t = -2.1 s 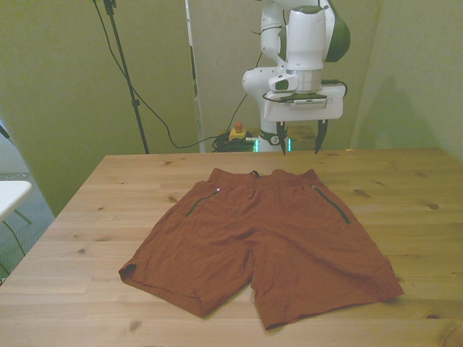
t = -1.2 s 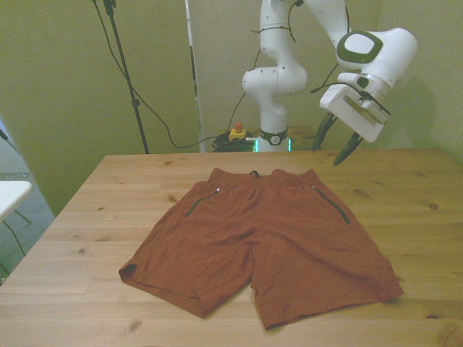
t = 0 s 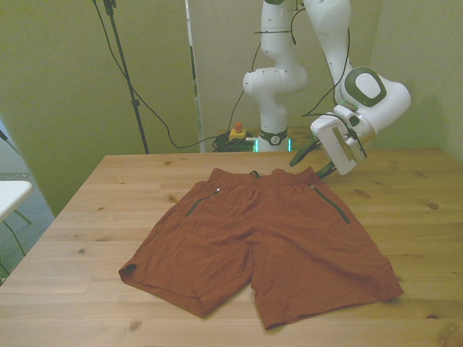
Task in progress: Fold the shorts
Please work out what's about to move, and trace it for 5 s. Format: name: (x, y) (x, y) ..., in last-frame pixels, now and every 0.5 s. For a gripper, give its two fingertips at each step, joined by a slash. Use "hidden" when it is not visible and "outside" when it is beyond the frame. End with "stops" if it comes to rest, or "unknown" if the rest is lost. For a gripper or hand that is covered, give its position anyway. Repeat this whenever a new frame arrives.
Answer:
rust-brown shorts: (263, 244) (263, 244) (263, 244) (263, 244) (265, 244) (269, 244) (270, 243) (264, 239) (255, 231) (249, 227) (243, 224)
gripper: (293, 165)/(306, 182) (303, 171)/(315, 184) (308, 177)/(315, 184) (310, 181)/(312, 182) (312, 176)/(312, 177) (321, 163)/(321, 163) (304, 155)/(304, 155) (275, 145)/(275, 145) (265, 136)/(265, 136) (251, 142)/(251, 142) (238, 154)/(238, 154)

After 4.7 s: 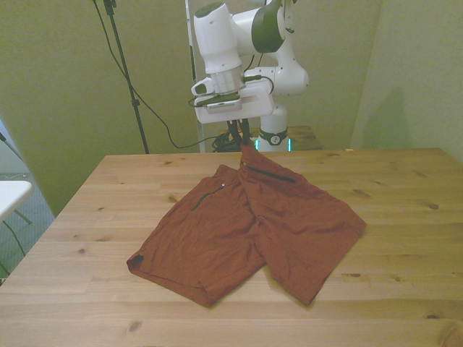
rust-brown shorts: (247, 226) (240, 222) (236, 221) stops
gripper: (245, 148)/(245, 148) (232, 151)/(232, 151) (217, 165)/(217, 165) (211, 171)/(217, 168) (207, 172)/(220, 166) (204, 154)/(226, 147) (217, 139)/(245, 134) (279, 165)/(307, 169) (306, 168)/(321, 176) (321, 175)/(327, 183) (317, 182)/(323, 190)

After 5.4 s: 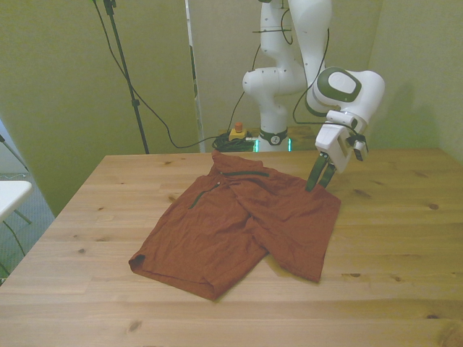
rust-brown shorts: (235, 222) (235, 222) (233, 222) (231, 223) (217, 227) (210, 233) (211, 234) (210, 233) (209, 233) stops
gripper: (311, 187)/(318, 194) (307, 196)/(311, 199) (309, 198)/(309, 198) (290, 188)/(290, 188) (243, 169)/(243, 169) (191, 181)/(191, 181) (195, 214)/(195, 214) (182, 205)/(182, 205) (186, 213)/(186, 213) (177, 207)/(177, 207) (163, 209)/(163, 209)

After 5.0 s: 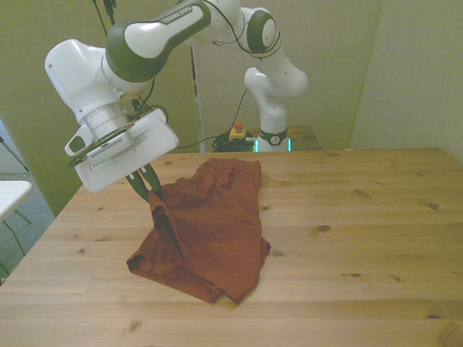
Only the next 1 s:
gripper: (163, 209)/(163, 209) (147, 206)/(152, 203) (149, 207)/(171, 197)

